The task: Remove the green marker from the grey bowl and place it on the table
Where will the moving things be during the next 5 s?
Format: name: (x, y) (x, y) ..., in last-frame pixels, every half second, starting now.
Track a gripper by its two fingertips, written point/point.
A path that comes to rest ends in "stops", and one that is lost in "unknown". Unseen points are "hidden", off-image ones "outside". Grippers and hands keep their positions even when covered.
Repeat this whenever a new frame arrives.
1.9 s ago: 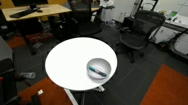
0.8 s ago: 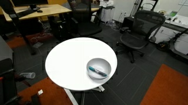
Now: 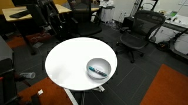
gripper: (55, 34)/(60, 25) (68, 49)/(77, 39) (75, 50)/(86, 42) (76, 51)/(87, 42) (77, 61)/(88, 53) (84, 66)/(94, 58) (90, 69)/(98, 61) (93, 71)/(100, 63) (95, 74)/(101, 65) (95, 75)/(102, 67) (97, 74)/(100, 71)

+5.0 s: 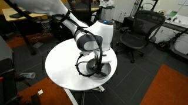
green marker: (98, 71) (99, 70) (100, 63) (91, 50) (80, 43) (71, 39) (71, 43) (72, 45) (73, 48) (73, 50) (73, 50)
gripper: (97, 74)/(100, 71) (98, 73)/(100, 71) (100, 66)/(101, 64) (92, 52)/(93, 51) (79, 43)/(80, 42) (71, 40)/(72, 39) (71, 44)/(72, 43) (72, 47)/(73, 46) (74, 48)/(74, 47) (73, 49)/(76, 44) (71, 46)/(75, 41)

